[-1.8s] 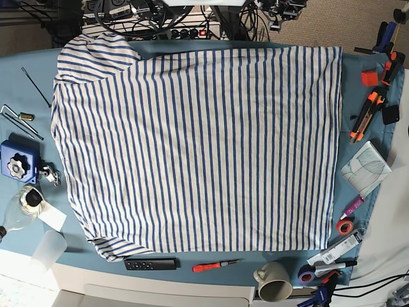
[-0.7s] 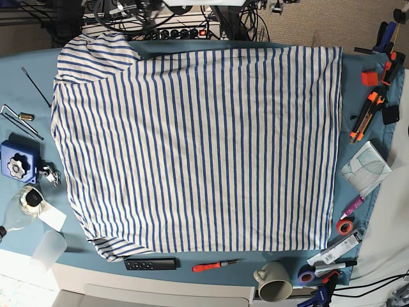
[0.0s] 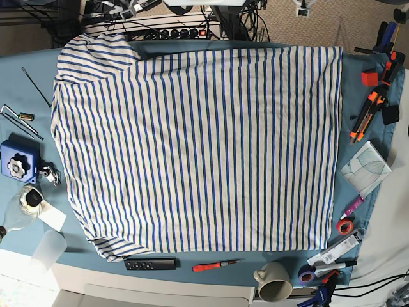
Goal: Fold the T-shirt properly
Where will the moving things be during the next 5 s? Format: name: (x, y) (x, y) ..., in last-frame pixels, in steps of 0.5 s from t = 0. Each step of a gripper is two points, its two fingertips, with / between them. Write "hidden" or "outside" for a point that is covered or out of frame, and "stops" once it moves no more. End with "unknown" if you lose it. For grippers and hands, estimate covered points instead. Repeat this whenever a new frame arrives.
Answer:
robot's left gripper: outside (316, 7)/(315, 7) (347, 24)/(346, 24) (353, 32)/(352, 32) (366, 40)/(345, 39) (359, 43)/(338, 42) (355, 44)/(334, 42) (355, 44)/(334, 43) (355, 45)/(334, 43) (349, 51)/(328, 51) (339, 70)/(318, 69)
robot's right gripper: outside outside (109, 12)/(107, 13) (110, 28)/(107, 30) (96, 30)/(81, 35) (37, 66)/(22, 66) (57, 52)/(46, 51) (67, 52)/(56, 51) (64, 55)/(53, 54) (79, 53)/(71, 52) (79, 52)/(71, 52)

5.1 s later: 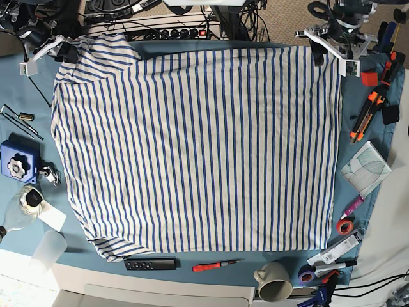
blue and white striped T-shirt: (197, 148) (197, 149) (196, 149) (195, 149) (194, 150) (193, 156) (194, 168) (195, 179) (196, 184) (196, 188) (196, 190)
robot's left gripper: (338, 67)/(318, 66) (337, 68)/(318, 69) (329, 72)/(327, 72) (318, 64)/(316, 64) (324, 70)/(322, 70) (329, 83)/(327, 83) (342, 105)/(340, 105) (348, 128)/(346, 128) (349, 150)/(347, 150) (346, 174)/(345, 174) (343, 184)/(341, 184)
robot's right gripper: (80, 52)/(71, 52) (80, 52)/(71, 51) (76, 50)/(75, 50) (76, 60)/(76, 60) (43, 69)/(42, 69) (39, 74)/(38, 74) (39, 95)/(39, 95) (39, 126)/(38, 126) (49, 143)/(49, 143) (51, 158)/(51, 158) (50, 168)/(50, 168)

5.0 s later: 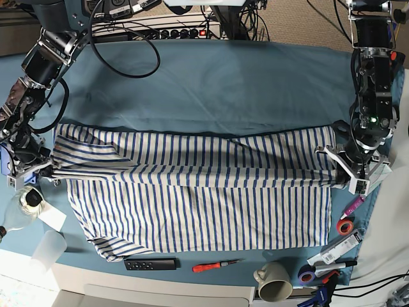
robot's left gripper: (343, 184)/(341, 184) (341, 177)/(339, 177) (340, 178)/(339, 177) (345, 182)/(339, 181) (343, 164)/(334, 162) (336, 150)/(323, 148) (321, 150)/(309, 149) (321, 149)/(309, 149) (321, 149)/(309, 149) (317, 148)/(315, 147) (318, 142)/(316, 142)
robot's right gripper: (50, 168)/(50, 168) (51, 169)/(51, 169) (51, 174)/(50, 174) (49, 179)/(39, 176) (43, 184)/(34, 180) (42, 149)/(35, 145) (44, 147)/(38, 142) (62, 143)/(55, 139) (76, 143)/(71, 138) (75, 140)/(75, 140) (69, 130)/(69, 129)

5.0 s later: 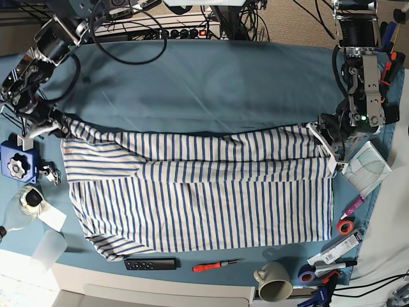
blue and white striped T-shirt: (195, 188) (204, 174) (209, 157) (212, 143) (212, 136) stops
small white booklet with leaf pattern: (366, 168) (367, 168) (372, 165) (375, 163) stops
small purple tube: (353, 207) (353, 207) (356, 204) (360, 202) stops
robot's left gripper: (318, 142)/(316, 142) (348, 141)/(346, 141) (360, 120)/(358, 119) (363, 100)/(361, 100) (362, 91)/(360, 91) (370, 92)/(361, 90) (393, 114)/(382, 112) (390, 95)/(375, 92) (393, 89)/(374, 84) (397, 98)/(378, 94) (393, 90)/(367, 85)
robot's right gripper: (69, 130)/(69, 129) (62, 116)/(61, 116) (63, 97)/(62, 97) (65, 84)/(64, 84) (62, 69)/(61, 69) (65, 67)/(58, 66) stops

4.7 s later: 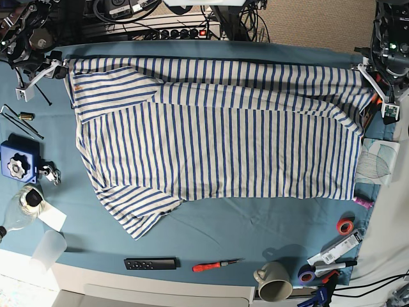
robot's left gripper: (394, 96)/(373, 93) (396, 88)/(369, 85) (400, 98)/(373, 95) (405, 100)/(377, 95) (393, 96)/(393, 96) (375, 113)/(374, 113) (374, 153)/(374, 153) (376, 175)/(375, 175) (362, 175)/(362, 175) stops
robot's right gripper: (67, 68)/(57, 67) (67, 68)/(57, 67) (67, 69)/(57, 68) (67, 69)/(57, 68) (66, 73)/(56, 71) (74, 77)/(65, 76) (66, 112)/(57, 111) (70, 140)/(60, 139) (83, 194)/(72, 193) (93, 200)/(83, 198) (109, 190)/(101, 188)

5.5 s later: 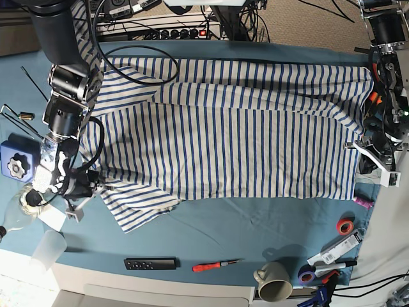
robot's left gripper: (362, 175)/(362, 175) (362, 175)/(362, 175) (362, 175)/(362, 175) (362, 175)/(362, 175) (362, 175)/(362, 175) (362, 175)/(362, 175) (362, 175)/(362, 175) (362, 178)/(352, 177) (352, 199)/(338, 197) (359, 194)/(346, 194) (341, 193)/(330, 193)
robot's right gripper: (103, 180)/(102, 180) (102, 181)/(101, 181) (107, 133)/(105, 133) (111, 132)/(102, 133) (89, 163)/(78, 164) (94, 185)/(80, 182) (110, 176)/(97, 173) (120, 177)/(107, 174) stops

